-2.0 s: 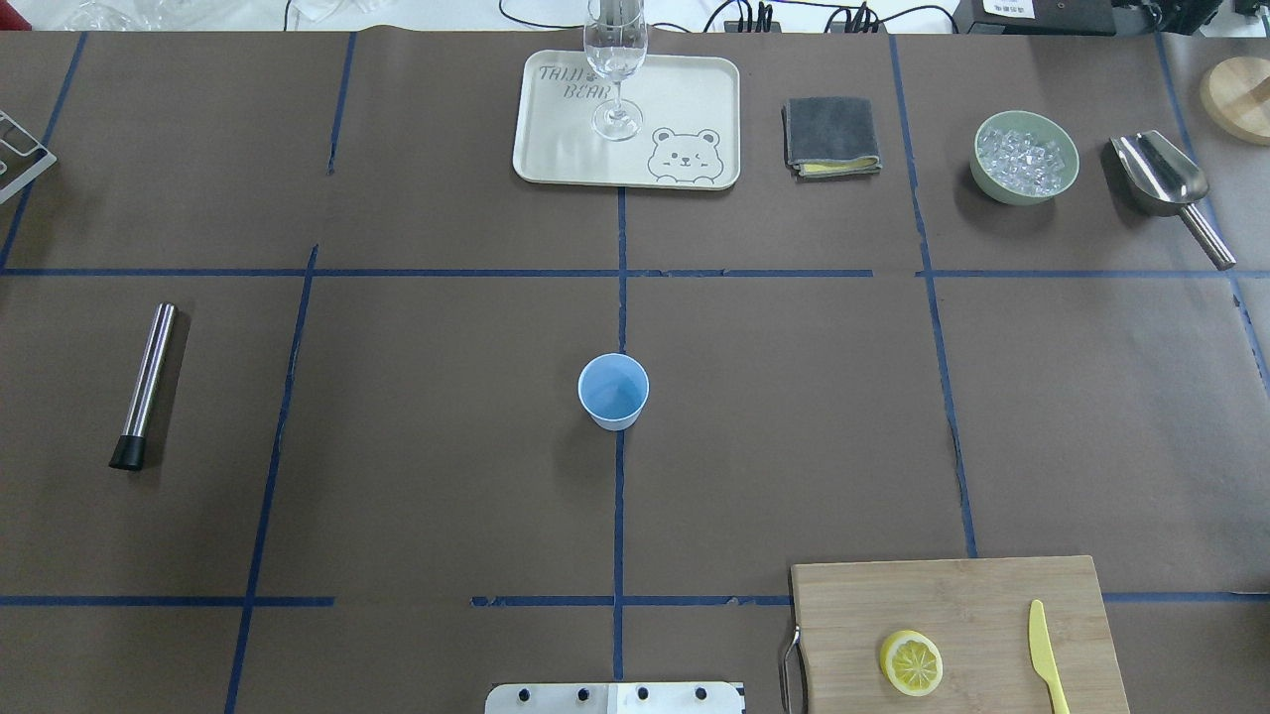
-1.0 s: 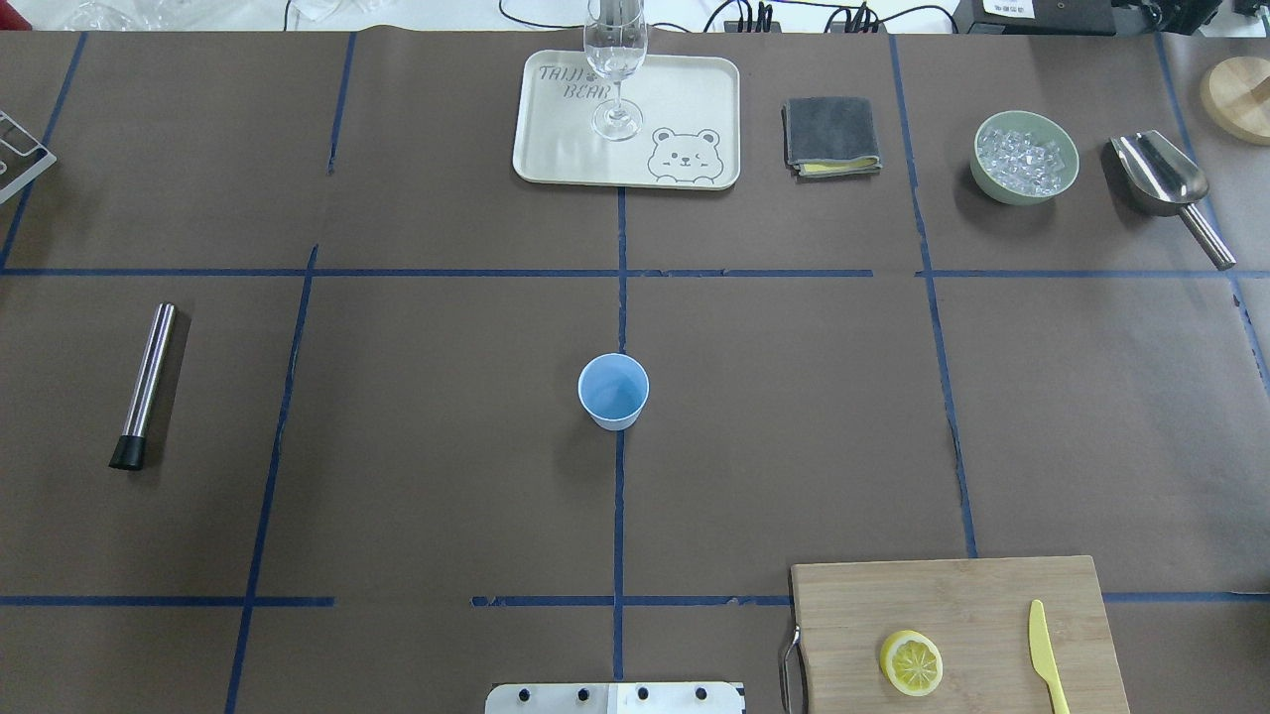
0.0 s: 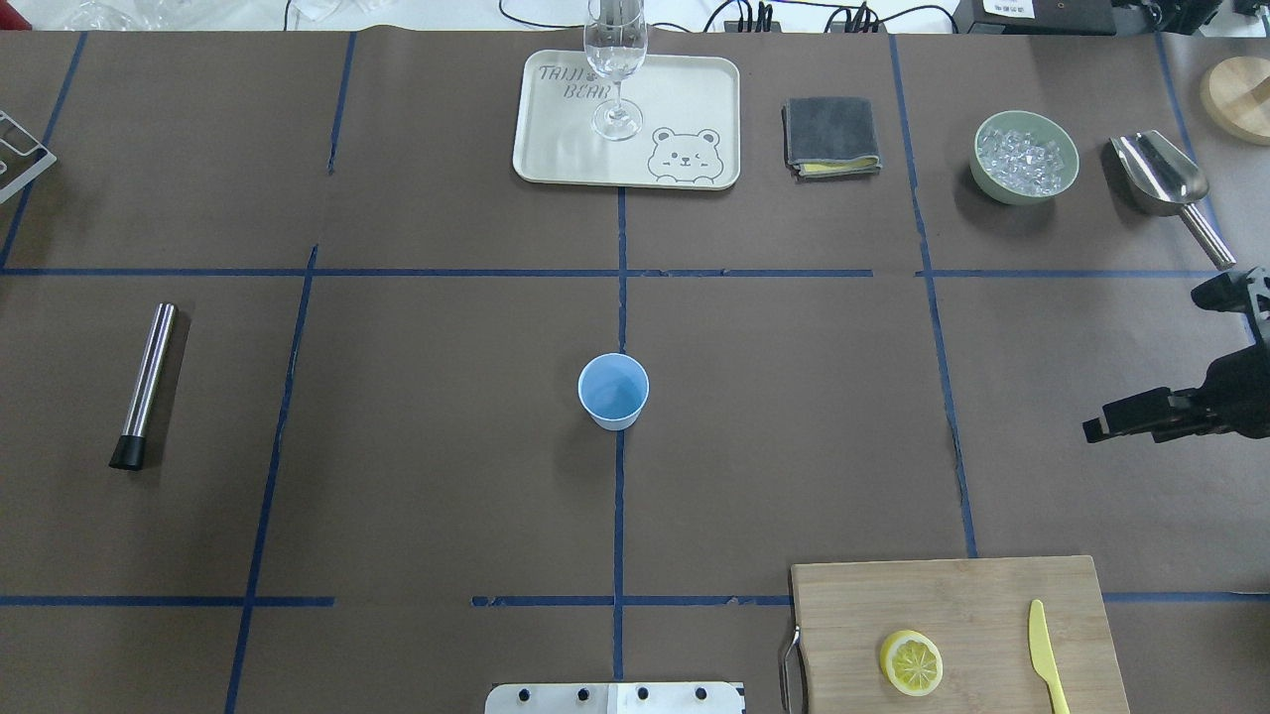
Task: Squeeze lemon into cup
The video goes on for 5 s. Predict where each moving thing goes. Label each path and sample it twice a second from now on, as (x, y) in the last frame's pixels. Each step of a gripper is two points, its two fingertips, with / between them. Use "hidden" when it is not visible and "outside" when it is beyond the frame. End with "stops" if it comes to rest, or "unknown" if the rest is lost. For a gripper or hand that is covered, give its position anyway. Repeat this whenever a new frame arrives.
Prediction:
lemon slice: (913, 664) (913, 664) (913, 664) (913, 664) (913, 664) (913, 664) (913, 664) (912, 661) (909, 648) (903, 624) (865, 576)
robot's right gripper: (1079, 440)/(1142, 440) (938, 562)/(1011, 567) (891, 627)/(973, 631) (878, 657)/(961, 660) (864, 661)/(944, 663) (869, 658)/(946, 660) (877, 657)/(934, 659) (877, 655)/(930, 657) (888, 651)/(933, 653) (883, 622)/(929, 626) (841, 574)/(887, 582)

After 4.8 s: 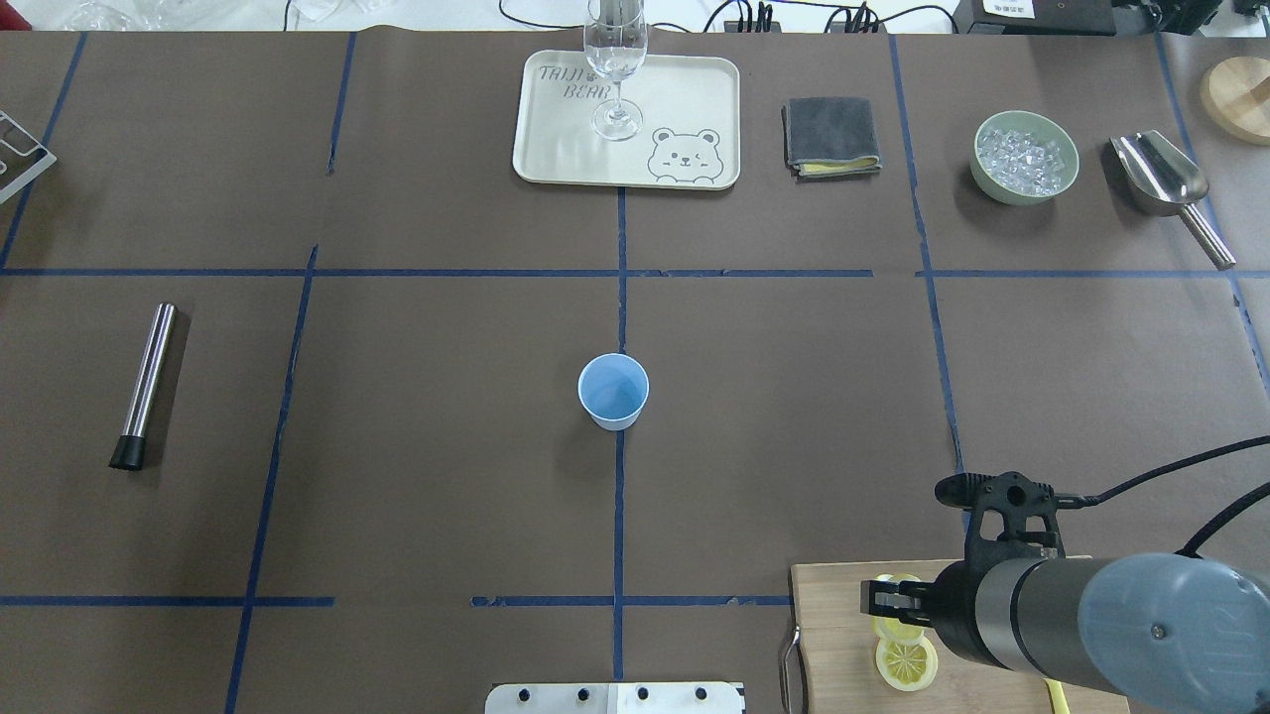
lemon slice: (899, 609) (809, 522) (719, 443) (640, 389) (611, 377) (613, 387) (615, 396) stops
robot's left gripper: outside outside outside outside outside outside outside outside (45, 313)/(116, 316) (102, 335)/(171, 339) (120, 347)/(181, 351)
robot's right gripper: (863, 592)/(909, 599) (786, 519)/(832, 529) (695, 419)/(740, 433) (616, 368)/(661, 385) (592, 359)/(635, 376) (587, 364)/(643, 386) (599, 358)/(671, 384) (749, 327)/(821, 341) (897, 300)/(968, 304) (946, 302)/(1017, 304) (958, 308)/(1033, 310)

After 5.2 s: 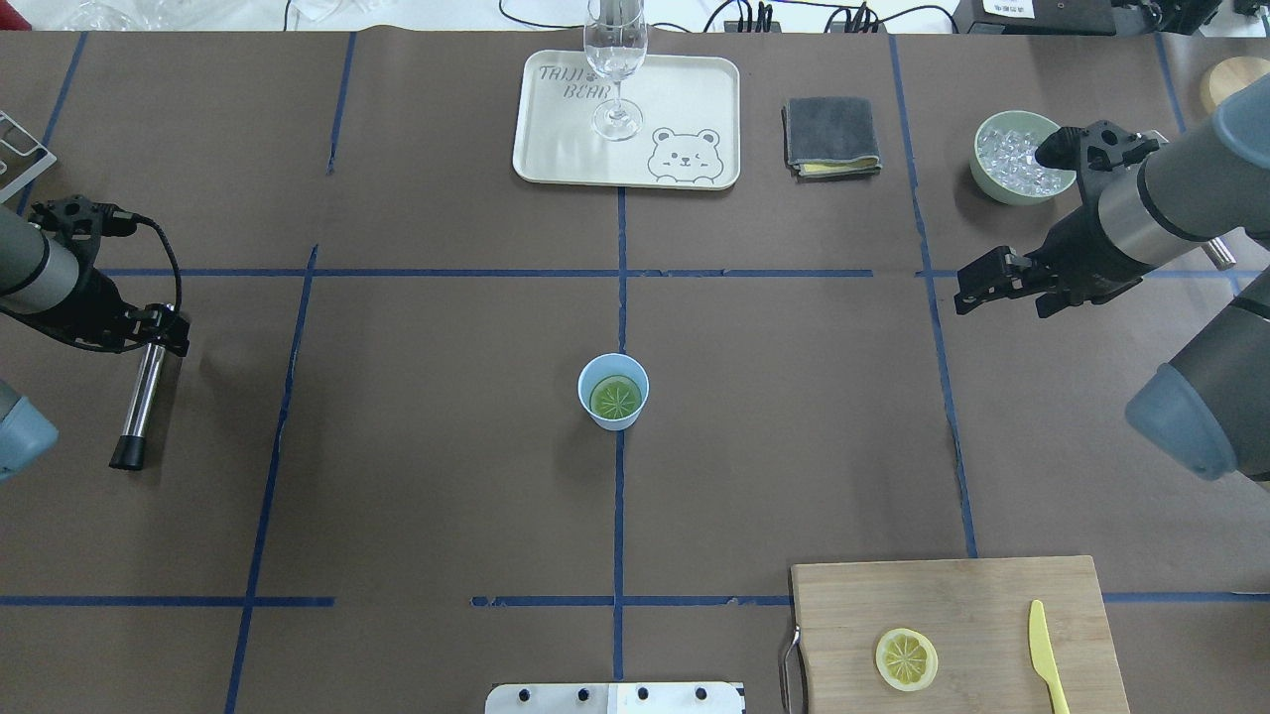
steel muddler with black tip: (145, 389) (143, 389) (170, 366) (245, 339) (374, 313) (502, 287) (591, 276) (602, 294) (613, 313) (621, 328) (624, 330)
robot's left gripper: (128, 348)/(186, 352) (151, 353)/(172, 355) (164, 338)/(185, 341) (275, 277)/(296, 283) (472, 227)/(493, 239) (569, 195)/(594, 208) (586, 240)/(612, 251) (604, 261)/(630, 271) (611, 274)/(636, 283) (615, 294)/(639, 303) (616, 299)/(639, 308)
robot's right gripper: (959, 308)/(1034, 311) (959, 309)/(1034, 312) (959, 308)/(1034, 311) (980, 319)/(1057, 321) (1023, 314)/(1103, 318) (1073, 303)/(1155, 309) (1103, 302)/(1187, 312) (1109, 307)/(1192, 317) stops

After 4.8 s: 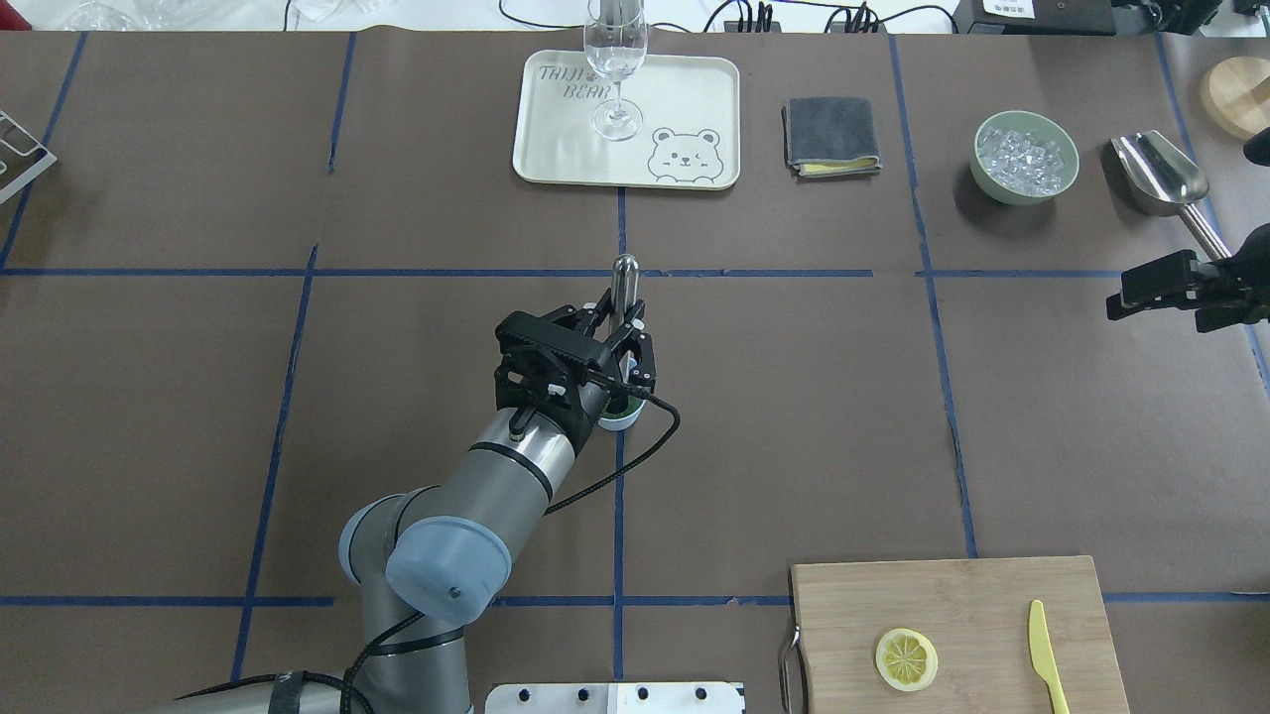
steel muddler with black tip: (621, 331) (629, 323) (640, 279) (486, 265) (335, 268) (211, 303) (174, 333) (137, 363) (113, 383) stops
robot's left gripper: (615, 297)/(639, 306) (629, 290)/(654, 301) (638, 236)/(665, 250) (517, 209)/(541, 224) (337, 214)/(359, 226) (203, 267)/(227, 274) (133, 325)/(157, 331) (119, 341)/(143, 344) stops
robot's right gripper: (1111, 311)/(1194, 322) (1112, 314)/(1195, 325) (1135, 327)/(1219, 341) (1161, 341)/(1247, 357) (1161, 345)/(1243, 357) (1152, 349)/(1229, 359) stops

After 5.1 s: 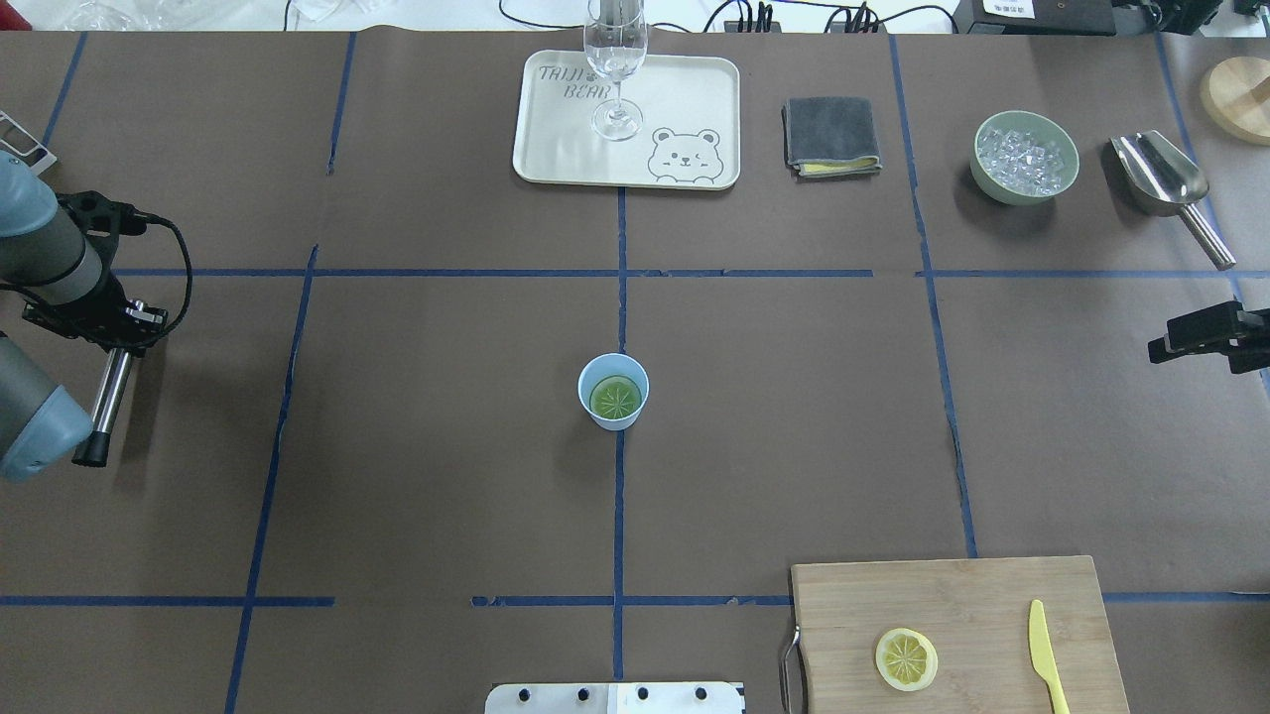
robot's left gripper: (116, 349)/(141, 352) (117, 349)/(141, 352) (112, 349)/(144, 353) (102, 313)/(158, 320) outside/(2, 219) outside outside outside outside outside outside
robot's right gripper: (1154, 355)/(1229, 364) (1153, 355)/(1228, 365) (1150, 358)/(1225, 367) (1156, 356)/(1230, 366) (1232, 336)/outside outside outside outside outside outside outside

